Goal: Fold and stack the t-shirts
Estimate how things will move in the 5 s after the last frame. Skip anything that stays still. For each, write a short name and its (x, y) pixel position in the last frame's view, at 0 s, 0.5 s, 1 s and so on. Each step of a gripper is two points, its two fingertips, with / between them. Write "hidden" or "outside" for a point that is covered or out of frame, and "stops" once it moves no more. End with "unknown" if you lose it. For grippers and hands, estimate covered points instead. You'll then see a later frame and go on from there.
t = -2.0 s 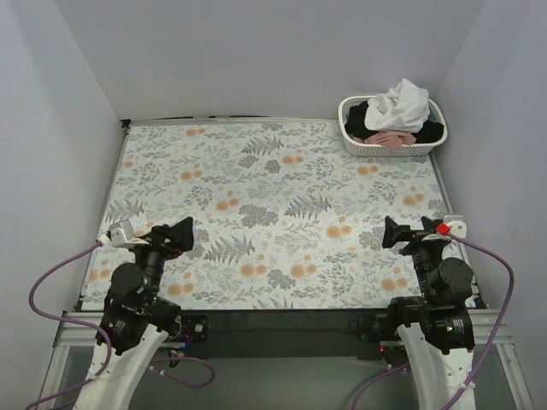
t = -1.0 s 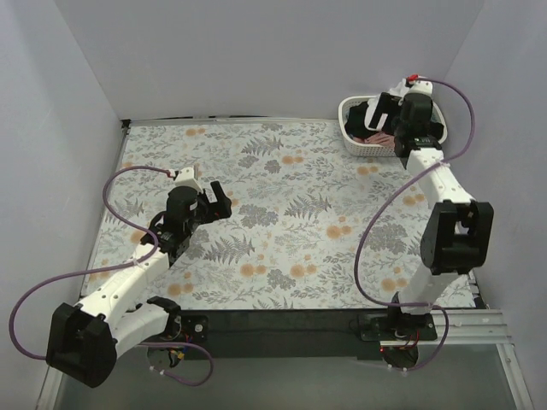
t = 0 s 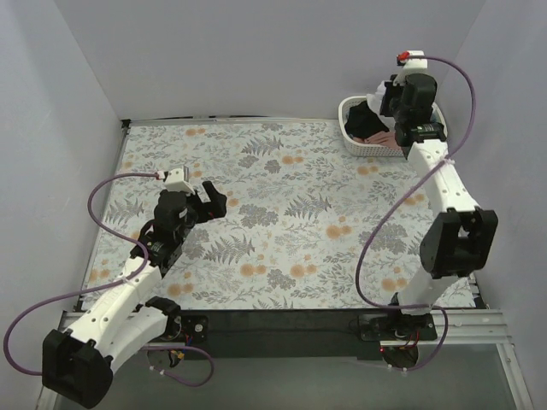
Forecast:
white t-shirt: (397, 106) (287, 211) (263, 265) stops
robot's left gripper: (196, 201)/(225, 196) (192, 200)/(221, 195) (196, 221)/(222, 209) (212, 245)/(230, 230) (234, 268)/(248, 255) (236, 275)/(246, 269) (242, 271)/(254, 264) (240, 278)/(250, 273) (245, 274)/(255, 269) (246, 273)/(257, 268) (248, 270)/(258, 265)
robot's right gripper: (385, 96)/(385, 96) (330, 176)/(334, 175) (323, 233)/(336, 229) (279, 248)/(291, 238) (292, 244)/(306, 235) (299, 248)/(314, 239) (301, 248)/(315, 239) (304, 250)/(318, 241) stops

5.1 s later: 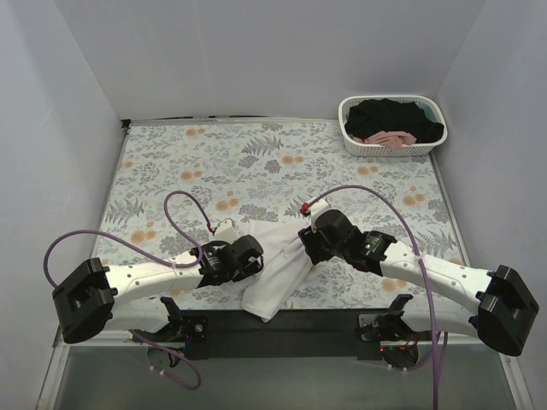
white t-shirt: (264, 264) (265, 262) (265, 262) (264, 257) (262, 239) (264, 232) stops
robot's left gripper: (248, 269)/(259, 264) (251, 259)/(263, 253) (255, 257)/(257, 256) (252, 216)/(254, 215) (208, 189)/(210, 188) (204, 193)/(206, 192) (200, 188)/(202, 187) stops
robot's right gripper: (306, 251)/(320, 241) (307, 252)/(321, 242) (306, 253)/(319, 243) (291, 262)/(307, 252) (327, 213)/(327, 213) (312, 223)/(326, 218) (319, 241)/(327, 237) (321, 250)/(327, 247) (322, 253)/(326, 250) (321, 244)/(325, 242) (321, 247)/(324, 246)

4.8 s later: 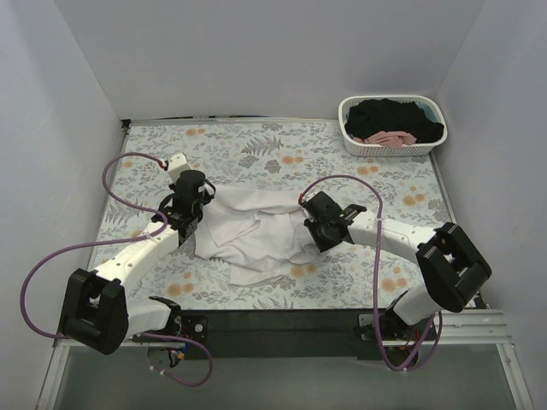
white t-shirt: (259, 231) (262, 231) (263, 229) (263, 229) (263, 229) (263, 229) (264, 229) (261, 175) (254, 131) (244, 180) (258, 227)
robot's left gripper: (198, 188)/(200, 187) (199, 189)/(201, 189) (202, 171)/(211, 166) (208, 216)/(215, 211) (211, 237)/(215, 234) (215, 235)/(216, 234) (213, 208)/(214, 207) (170, 96)/(172, 95) (82, 54)/(84, 52) (73, 71)/(76, 69) (191, 156)/(193, 155)
robot's right gripper: (320, 247)/(324, 245) (330, 242)/(330, 242) (342, 211)/(342, 211) (338, 219)/(338, 219) (338, 221)/(338, 221) (339, 221)/(339, 221) (345, 214)/(345, 214) (367, 126)/(367, 126) (409, 101)/(409, 101) (389, 130)/(389, 130) (355, 170)/(355, 170)

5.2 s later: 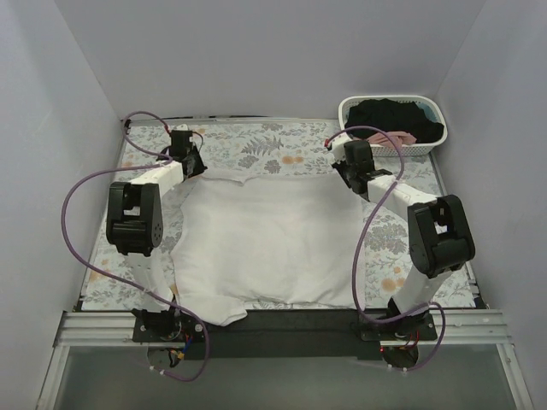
white t-shirt: (269, 243) (270, 243) (270, 250) (270, 255) stops
robot's left gripper: (198, 169)/(200, 169) (196, 162)/(198, 161) (185, 187)/(187, 186) (184, 221)/(186, 220) (191, 228)/(193, 226) (201, 232)/(203, 230) (207, 241)/(208, 239) (206, 242)/(207, 241) (206, 224)/(207, 222) (207, 210)/(208, 208) (207, 209)/(208, 207)
robot's right gripper: (353, 173)/(353, 173) (357, 170)/(357, 170) (361, 197)/(361, 197) (363, 216)/(363, 216) (357, 227)/(364, 225) (350, 212)/(367, 210) (343, 216)/(358, 215) (349, 217)/(359, 218) (345, 223)/(357, 223) (283, 217)/(292, 215) (245, 234)/(252, 234)

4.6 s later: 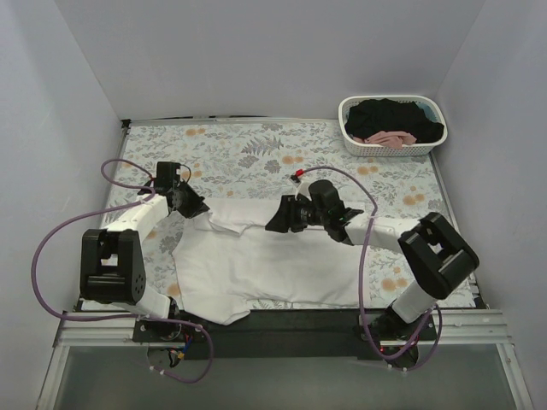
robot's left gripper: (207, 209)/(208, 207) (207, 211)/(208, 210) (207, 210)/(208, 208) (207, 210)/(208, 208) (206, 210)/(207, 209) (200, 224)/(201, 223) (199, 238)/(200, 237) (200, 250)/(202, 248) (201, 255)/(202, 253) (186, 229)/(196, 217) (188, 215)/(195, 209)
robot's right gripper: (266, 226)/(274, 225) (240, 230)/(247, 231) (237, 229)/(243, 232) (237, 230)/(240, 232) (240, 232)/(240, 232) (241, 235)/(241, 235) (249, 243)/(249, 243) (247, 239)/(250, 240) (274, 220)/(283, 219) (335, 204)/(345, 206) (340, 207)/(349, 210)

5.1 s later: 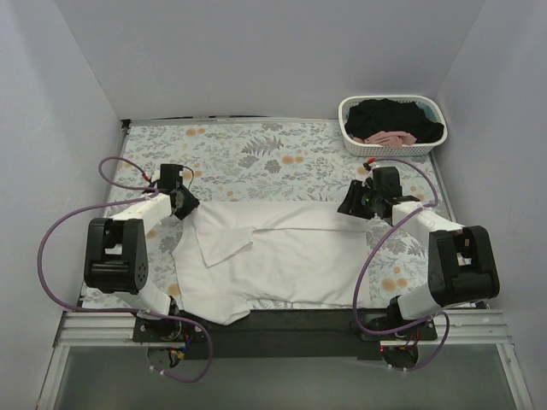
robot's left gripper: (189, 212)/(195, 206) (184, 197)/(186, 196) (180, 204)/(188, 199) (183, 204)/(193, 196) (191, 243)/(198, 236) (195, 249)/(201, 244) (197, 251)/(199, 249) (196, 252)/(198, 251) (196, 256)/(197, 255) (196, 256)/(198, 254) (192, 258)/(195, 254)

